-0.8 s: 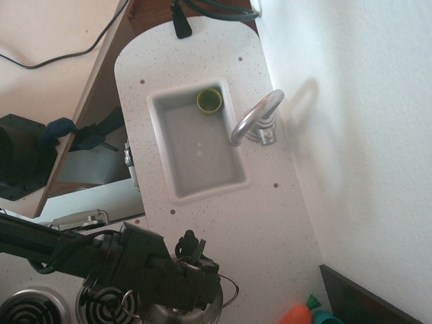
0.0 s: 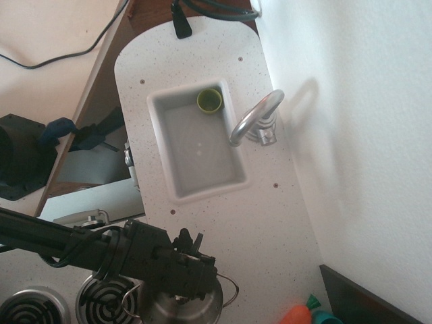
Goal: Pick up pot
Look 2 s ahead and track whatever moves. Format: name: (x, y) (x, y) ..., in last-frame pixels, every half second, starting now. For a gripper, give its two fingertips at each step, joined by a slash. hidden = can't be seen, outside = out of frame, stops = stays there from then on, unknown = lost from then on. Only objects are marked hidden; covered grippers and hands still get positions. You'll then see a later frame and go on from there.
steel pot: (180, 296) (182, 297) (185, 298) (185, 304) (182, 307)
black robot gripper: (180, 297)/(187, 253) (182, 289)/(187, 259) (184, 281)/(187, 266) (185, 282)/(187, 273) (184, 285)/(187, 276)

